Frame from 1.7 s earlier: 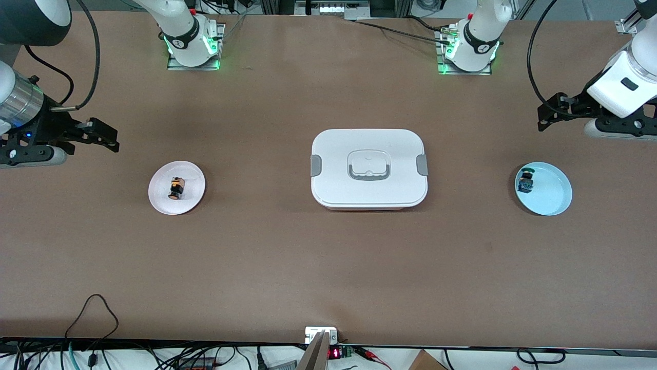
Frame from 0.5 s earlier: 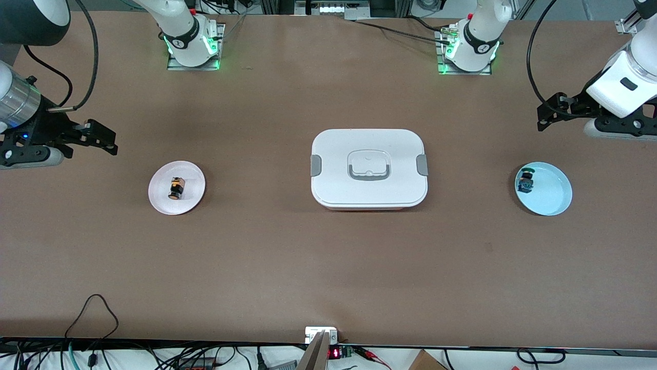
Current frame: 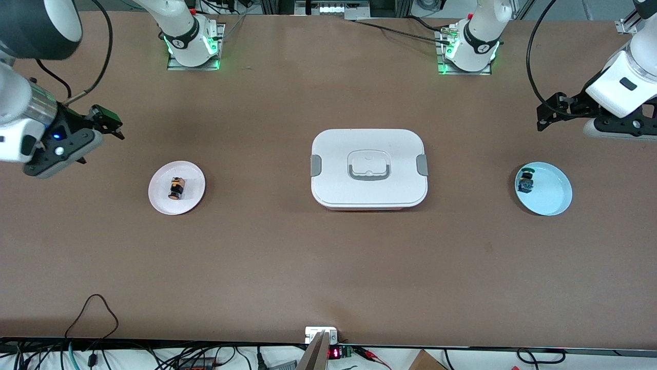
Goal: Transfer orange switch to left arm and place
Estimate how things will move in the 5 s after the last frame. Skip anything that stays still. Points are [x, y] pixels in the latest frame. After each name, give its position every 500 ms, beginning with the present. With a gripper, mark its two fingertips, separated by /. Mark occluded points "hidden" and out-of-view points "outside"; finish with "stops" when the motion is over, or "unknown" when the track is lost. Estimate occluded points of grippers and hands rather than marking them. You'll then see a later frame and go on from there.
orange and black switch: [177, 188] [177, 188] [177, 188] [177, 188] [177, 188] [177, 188] [177, 188] [177, 188] [179, 189] [202, 184] [237, 172]
robot's right gripper: [85, 159]/[120, 137] [134, 181]/[153, 155] [161, 189]/[171, 163] [169, 200]/[176, 175] [168, 200]/[175, 175] [169, 201]/[177, 177] [170, 202]/[178, 178] [173, 200]/[178, 182] [177, 200]/[182, 182] [193, 198]/[196, 177] [233, 186]/[236, 162]

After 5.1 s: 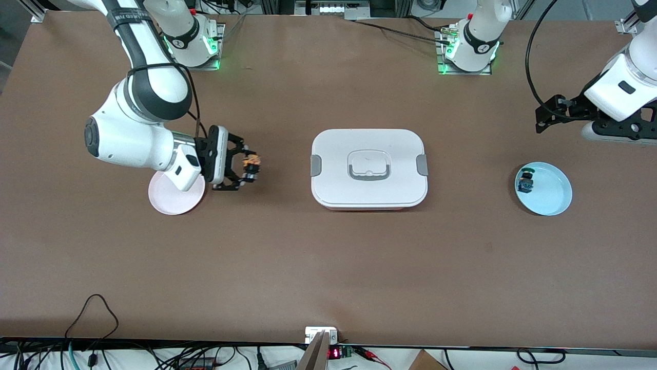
orange and black switch: [251, 168] [312, 142] [351, 133] [364, 134] [366, 137] [366, 137] [366, 137] [366, 137] [366, 137] [385, 142] [425, 154]
robot's left gripper: [538, 129]/[581, 133] [537, 127]/[579, 131] [481, 109]/[508, 119] [448, 102]/[458, 115] [406, 121]/[413, 130] [377, 134]/[380, 140] [369, 134]/[369, 138] [366, 134]/[366, 137] [366, 134]/[366, 137] [376, 137]/[377, 141] [422, 151]/[427, 157]
robot's right gripper: [252, 180]/[254, 155] [313, 158]/[314, 129] [358, 147]/[362, 117] [365, 152]/[370, 121] [365, 152]/[370, 122] [366, 152]/[370, 122] [366, 152]/[371, 122] [366, 152]/[371, 121] [363, 156]/[369, 120] [327, 172]/[335, 127] [259, 166]/[259, 119]

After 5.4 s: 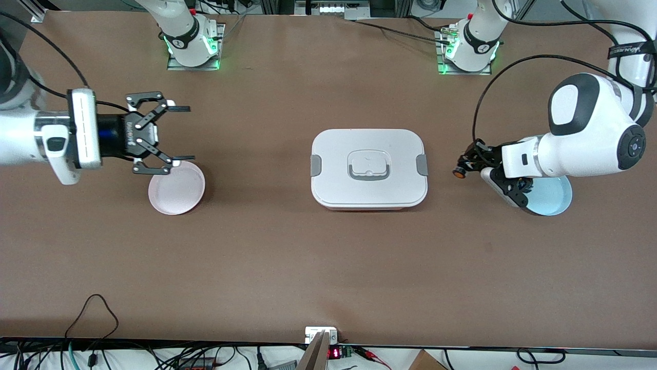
orange and black switch: [464, 165] [491, 172] hidden hidden [559, 187] [555, 190] stops
robot's left gripper: [460, 159]/[467, 167] [509, 168]/[516, 177] [525, 173]/[527, 184] [553, 184]/[552, 194] [559, 181]/[559, 191] [555, 186]/[556, 196] [556, 187]/[556, 198] [563, 175]/[564, 199] [578, 167]/[581, 198] [566, 139]/[581, 169] [527, 129]/[558, 149]
robot's right gripper: [196, 155]/[192, 111] [167, 152]/[169, 112] [134, 140]/[155, 108] [99, 140]/[132, 117] [67, 153]/[109, 140] [60, 152]/[102, 140] [65, 139]/[105, 127] [67, 141]/[107, 129] [68, 140]/[108, 128] [70, 138]/[110, 126] [85, 135]/[124, 124]

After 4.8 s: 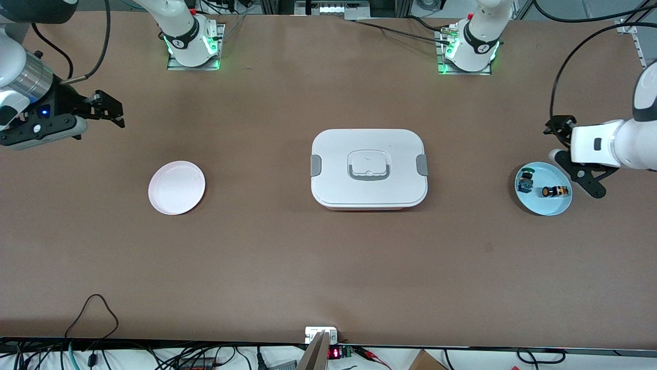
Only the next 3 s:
robot's left gripper: [548, 131]/[573, 156] [525, 142]/[563, 151] [535, 144]/[576, 142] [531, 142]/[571, 141] [538, 136]/[579, 134] stops

